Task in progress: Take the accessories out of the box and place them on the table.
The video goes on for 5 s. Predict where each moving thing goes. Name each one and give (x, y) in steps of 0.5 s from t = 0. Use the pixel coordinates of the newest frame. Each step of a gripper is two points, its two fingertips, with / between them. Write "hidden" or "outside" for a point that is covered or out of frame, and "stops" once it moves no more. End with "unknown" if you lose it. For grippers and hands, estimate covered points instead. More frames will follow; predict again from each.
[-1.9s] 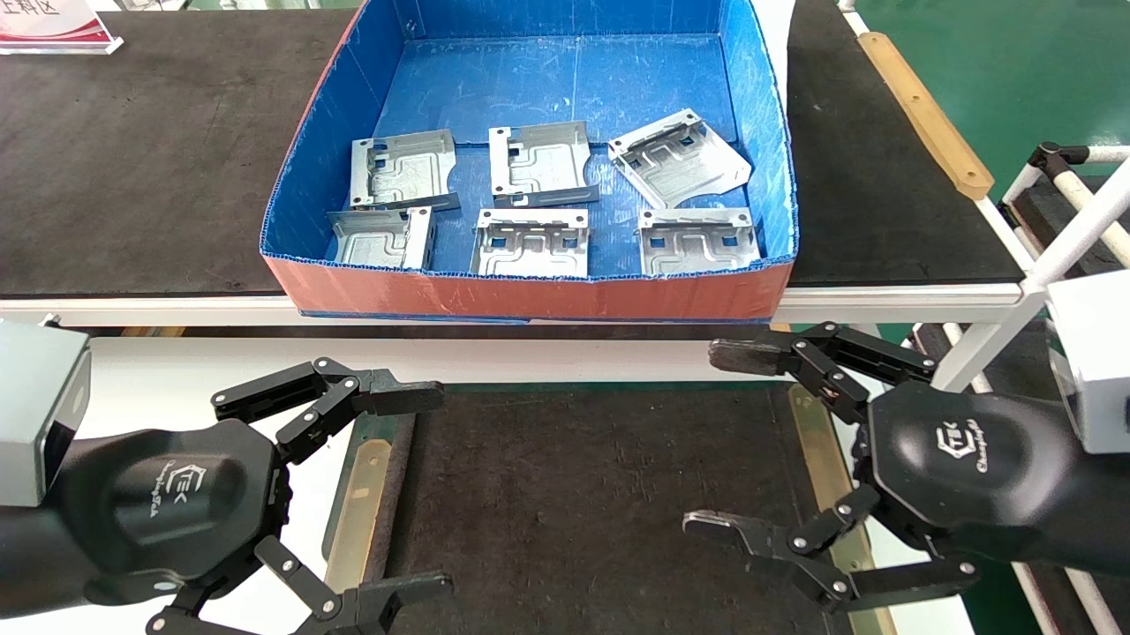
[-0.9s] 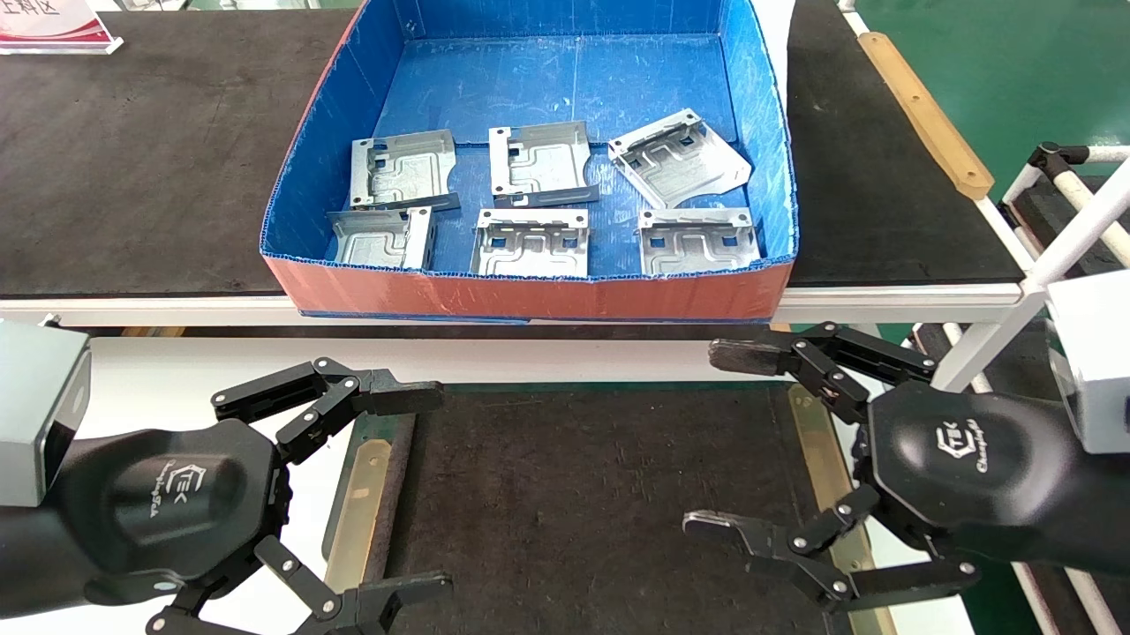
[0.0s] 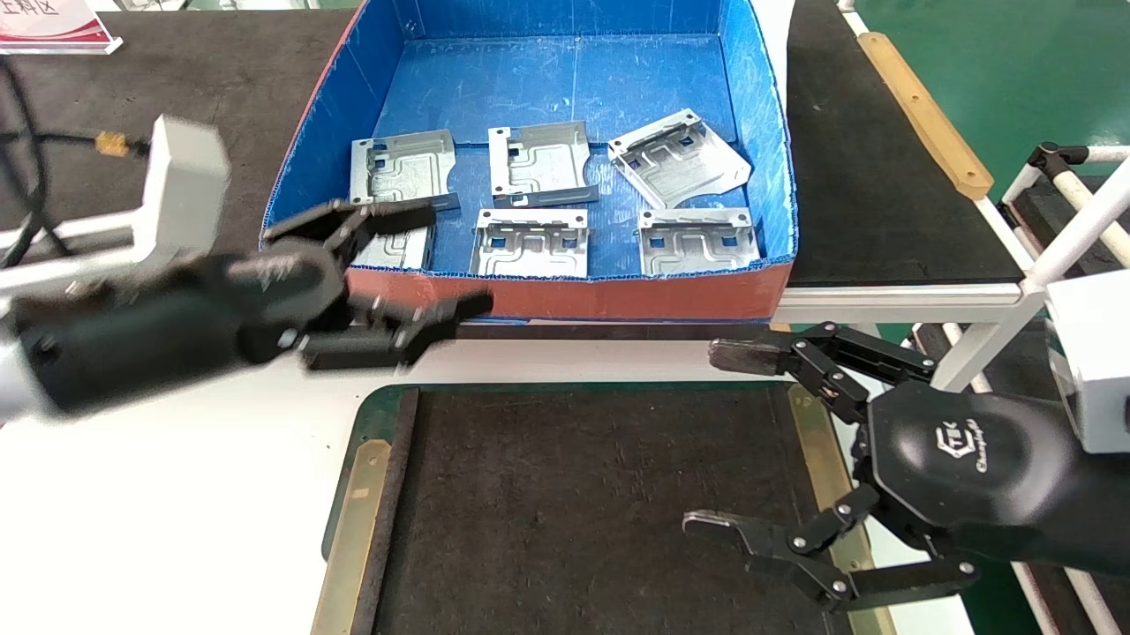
stamped metal bracket: (540, 162) (540, 162) (540, 162) (540, 162) (540, 162) (540, 162) (543, 153) (550, 133) (557, 113) (558, 137) (549, 230)
robot's left gripper: (468, 280)/(424, 210) (494, 168)/(438, 125) (521, 132)/(461, 100) (529, 148)/(470, 121) (525, 154)/(466, 129) (525, 154)/(470, 131) (519, 150)/(482, 134) (509, 145)/(496, 139) (517, 107)/(508, 103) (546, 55)/(537, 49) (579, 90)/(573, 78)
robot's right gripper: (738, 498)/(748, 372) (738, 498)/(748, 372) (738, 498)/(748, 372) (738, 498)/(748, 372) (738, 497)/(748, 372) (731, 486)/(741, 378) (719, 459)/(726, 396) (715, 435)/(717, 416) (715, 428)/(716, 422) (715, 437)/(718, 414) (720, 462)/(727, 393)

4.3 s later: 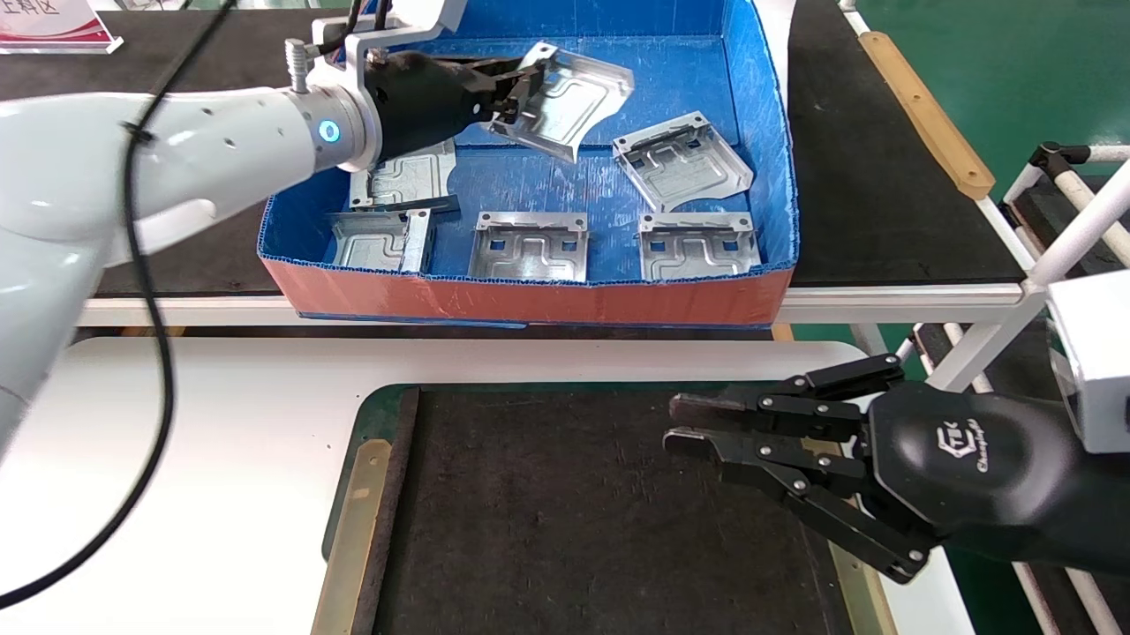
stamped metal bracket: (561, 101) (553, 193) (544, 285) (544, 459) (646, 513) (715, 502) (730, 478) (727, 487) (730, 493) (746, 486) (745, 486)
robot's left gripper: (529, 69)/(519, 65) (572, 59)/(564, 50) (565, 173)/(560, 158) (571, 369)/(570, 354) (656, 444)/(656, 430) (719, 439)/(718, 427) (724, 424)/(721, 412) (717, 431)/(715, 420) (729, 441)/(727, 430) (744, 429)/(742, 418) (744, 433)/(742, 422)
robot's right gripper: (715, 431)/(716, 419) (716, 450)/(722, 403) (727, 480)/(737, 381) (737, 496)/(747, 373) stops

